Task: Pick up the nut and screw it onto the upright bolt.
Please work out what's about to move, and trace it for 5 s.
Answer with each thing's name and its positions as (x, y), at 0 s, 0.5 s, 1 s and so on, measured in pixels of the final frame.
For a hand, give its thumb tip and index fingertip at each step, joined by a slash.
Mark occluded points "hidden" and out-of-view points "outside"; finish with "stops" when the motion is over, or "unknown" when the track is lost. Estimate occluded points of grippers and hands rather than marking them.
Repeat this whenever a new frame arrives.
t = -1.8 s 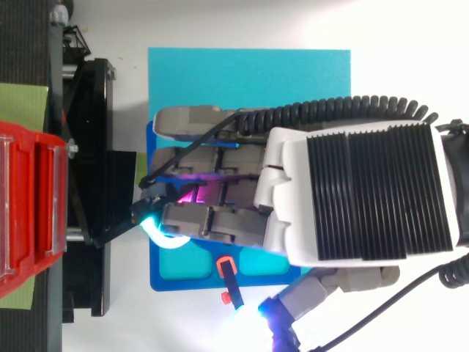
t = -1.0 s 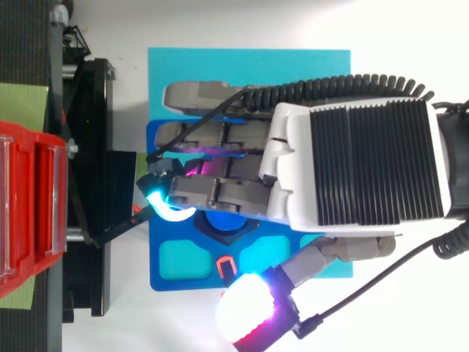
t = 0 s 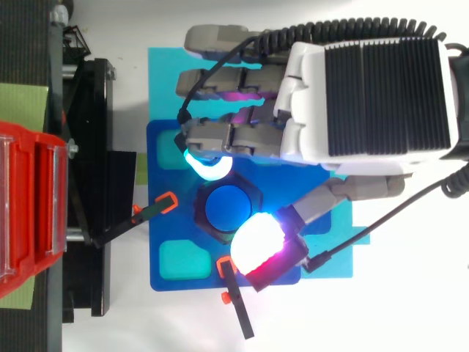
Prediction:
five-fingered robot hand: (245, 251)/(211, 168) (244, 241)/(198, 145) (233, 285)/(173, 170) (232, 310)/(171, 199) (232, 302)/(177, 199) (237, 280)/(188, 186) (240, 267)/(196, 177) (237, 265)/(192, 175) (239, 254)/(200, 168) (232, 285)/(176, 176) (219, 326)/(162, 220)

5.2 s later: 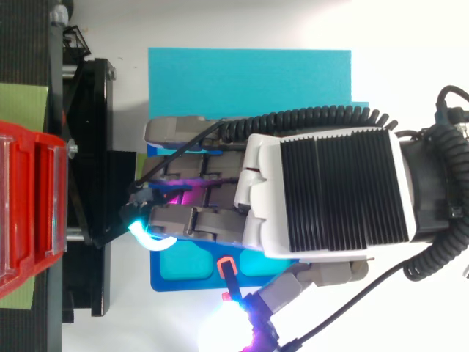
five-fingered robot hand: (214, 343)/(157, 238) (220, 325)/(164, 222) (225, 307)/(170, 207) (231, 289)/(178, 193) (236, 270)/(190, 180) (244, 250)/(201, 165) (251, 263)/(195, 160) (242, 299)/(183, 183) (232, 317)/(177, 203) (225, 319)/(173, 211) (226, 304)/(176, 202)

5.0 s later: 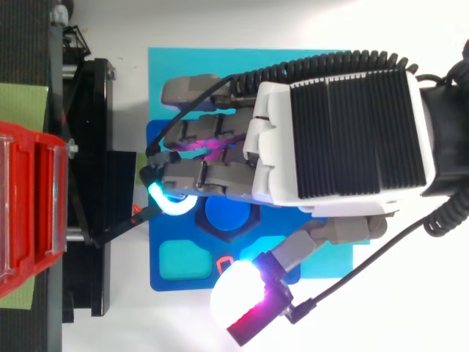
five-fingered robot hand: (226, 304)/(176, 202) (224, 296)/(173, 197) (229, 272)/(190, 182) (234, 249)/(201, 166) (236, 235)/(192, 144) (234, 233)/(181, 137) (224, 281)/(173, 181) (228, 288)/(183, 191) (231, 274)/(195, 182) (238, 257)/(197, 163) (246, 240)/(195, 142)

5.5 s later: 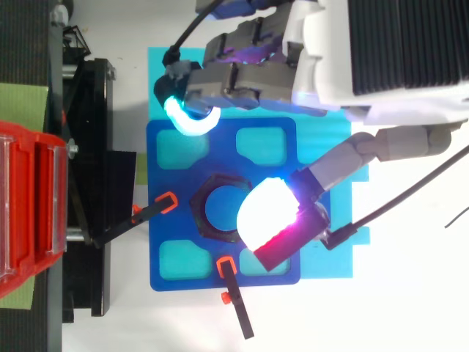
five-fingered robot hand: (254, 224)/(193, 121) (225, 292)/(169, 188) (221, 311)/(169, 208) (226, 296)/(177, 200) (229, 276)/(186, 184) (238, 252)/(215, 169) (233, 256)/(193, 163) (227, 260)/(171, 157) (220, 297)/(160, 193) (215, 325)/(157, 222) (216, 324)/(158, 223)

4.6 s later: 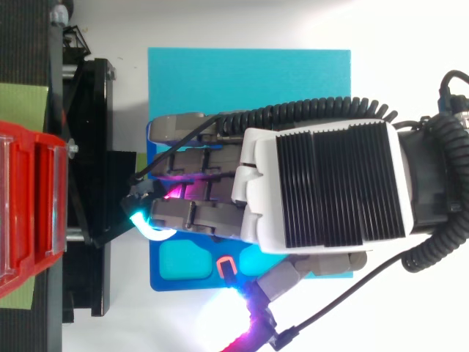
five-fingered robot hand: (214, 330)/(156, 228) (216, 321)/(159, 221) (219, 310)/(164, 214) (224, 292)/(176, 200) (231, 271)/(185, 188) (234, 260)/(185, 178) (236, 259)/(185, 174) (238, 259)/(189, 175) (253, 227)/(213, 148) (288, 148)/(266, 81) (323, 69)/(319, 13)

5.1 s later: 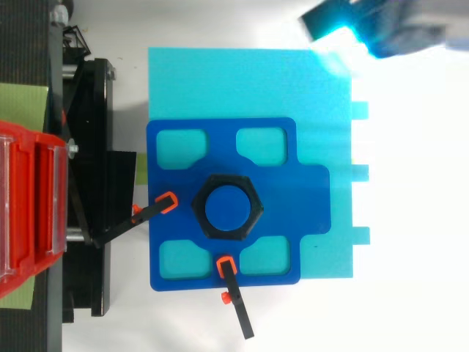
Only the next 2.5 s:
five-fingered robot hand: (330, 53)/(330, 0) outside (415, 54)/(415, 0) (409, 54)/(409, 0) stops

